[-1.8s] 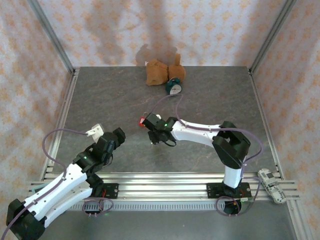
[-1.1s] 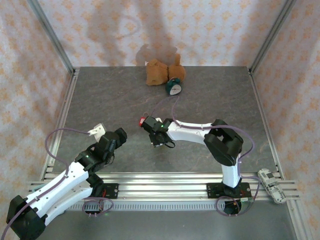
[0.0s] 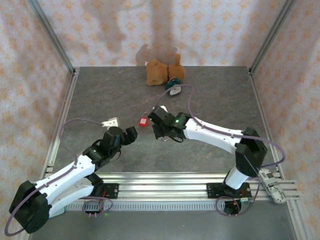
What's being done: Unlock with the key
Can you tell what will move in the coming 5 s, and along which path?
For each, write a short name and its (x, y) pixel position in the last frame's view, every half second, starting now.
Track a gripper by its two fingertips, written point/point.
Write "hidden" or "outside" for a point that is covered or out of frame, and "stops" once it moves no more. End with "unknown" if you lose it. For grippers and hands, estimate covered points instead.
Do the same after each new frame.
robot's left gripper: (120, 133)/(133, 129) (142, 123)/(155, 128) (162, 125)/(173, 135) (171, 122)/(180, 130) (173, 122)/(180, 128) (176, 123)/(178, 125) (177, 124)/(177, 125) (177, 125)/(177, 125) (174, 122)/(174, 122) (171, 127)/(171, 127) (172, 133)/(172, 133)
robot's right gripper: (161, 128)/(161, 128) (175, 116)/(175, 116) (180, 116)/(180, 116) (178, 119)/(178, 119) (177, 119)/(177, 119) (177, 120)/(177, 120) (179, 119)/(179, 119) (179, 119)/(179, 119) (183, 116)/(184, 116) (182, 119)/(186, 119) (173, 123)/(177, 122)

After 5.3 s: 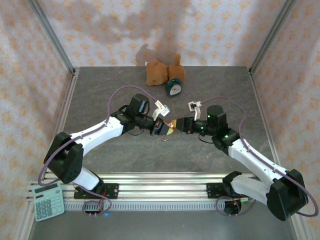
red padlock with key: hidden hidden hidden (143, 120) (143, 120) (143, 120) (138, 123) (131, 134) hidden hidden hidden
robot's left gripper: (173, 131)/(173, 131) (173, 130)/(173, 130) (166, 126)/(171, 132) (132, 108)/(149, 113) (135, 109)/(148, 113) (138, 112)/(151, 117) (126, 112)/(138, 117) (116, 126)/(128, 127) (116, 132)/(129, 133) (119, 141)/(131, 143) (125, 132)/(137, 135)
robot's right gripper: (173, 122)/(175, 122) (173, 122)/(173, 122) (178, 119)/(178, 119) (183, 117)/(183, 117) (184, 118)/(184, 118) (185, 119)/(185, 119) (185, 118)/(185, 118) (184, 119)/(184, 119) (184, 118)/(184, 118) stops

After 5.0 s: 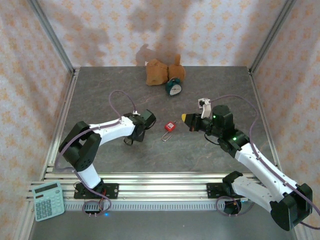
red padlock with key: hidden (131, 137) (131, 137) (130, 137) (130, 137) (132, 138) (134, 138) (135, 138) (138, 139) (139, 138) (145, 136)
robot's left gripper: (125, 132)/(137, 135) (123, 128)/(135, 131) (123, 134)/(135, 137) (125, 137)/(134, 139) (125, 137)/(134, 139) (128, 139)/(134, 139) (129, 139)/(135, 140) (132, 138)/(141, 141) (134, 137)/(143, 140) (136, 138)/(141, 140) (142, 133)/(147, 136)

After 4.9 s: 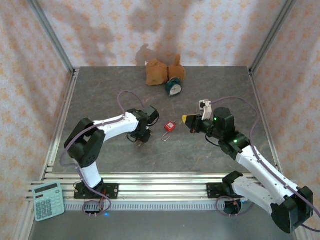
red padlock with key: (141, 137) (156, 132) (163, 129) (167, 127) (167, 127) (167, 127) (166, 127) (166, 127) (165, 127) (165, 126) (166, 123)
robot's left gripper: (138, 136)/(144, 139) (152, 130)/(157, 133) (165, 128)/(169, 132) (164, 128)/(168, 132) (165, 128)/(169, 132) (164, 128)/(168, 132) (163, 129)/(168, 133) (163, 129)/(167, 133) (162, 128)/(166, 132) (162, 127)/(167, 131) (164, 124)/(168, 128)
robot's right gripper: (185, 117)/(185, 117) (181, 118)/(181, 118) (180, 118)/(180, 118) (178, 117)/(178, 117) (176, 119)/(176, 119) (175, 119)/(175, 119) (174, 120)/(174, 120) (172, 121)/(172, 121) (170, 123)/(170, 123) (170, 122)/(170, 122) (178, 119)/(182, 118)

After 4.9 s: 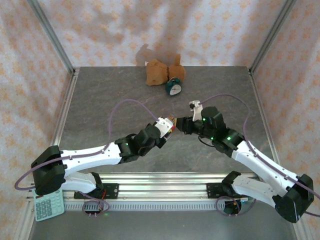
robot's left gripper: (164, 124)/(168, 128) (159, 122)/(164, 126) (159, 117)/(161, 121) (167, 124)/(167, 128) (168, 124)/(168, 127) (168, 125)/(169, 128) stops
robot's right gripper: (176, 120)/(180, 119) (185, 116)/(191, 116) (187, 116)/(194, 116) (185, 118)/(192, 119) (180, 125)/(187, 126) (180, 126)/(187, 127) (181, 126)/(188, 126) (181, 125)/(188, 126) (181, 121)/(188, 122) stops

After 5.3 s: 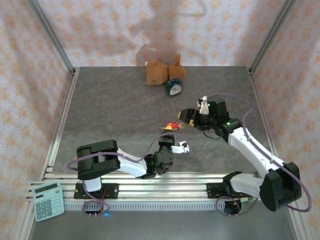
red padlock with key: (171, 127) (184, 134) (186, 134) (184, 135) (181, 136) (177, 136) (177, 136) (177, 136) (177, 136) (176, 135) (175, 134)
robot's left gripper: (170, 127)/(170, 130) (171, 129)/(171, 129) (158, 118)/(158, 119) (157, 120)/(157, 120) (158, 120)/(158, 120) (156, 118)/(156, 118) (180, 110)/(188, 116) (177, 129)/(185, 132) (172, 134)/(180, 138) (170, 133)/(178, 137) (170, 133)/(177, 137)
robot's right gripper: (179, 116)/(188, 121) (177, 122)/(184, 128) (189, 122)/(199, 126) (182, 129)/(191, 132) (171, 137)/(179, 140) (177, 127)/(186, 131) (208, 121)/(218, 128) (214, 126)/(225, 133) stops

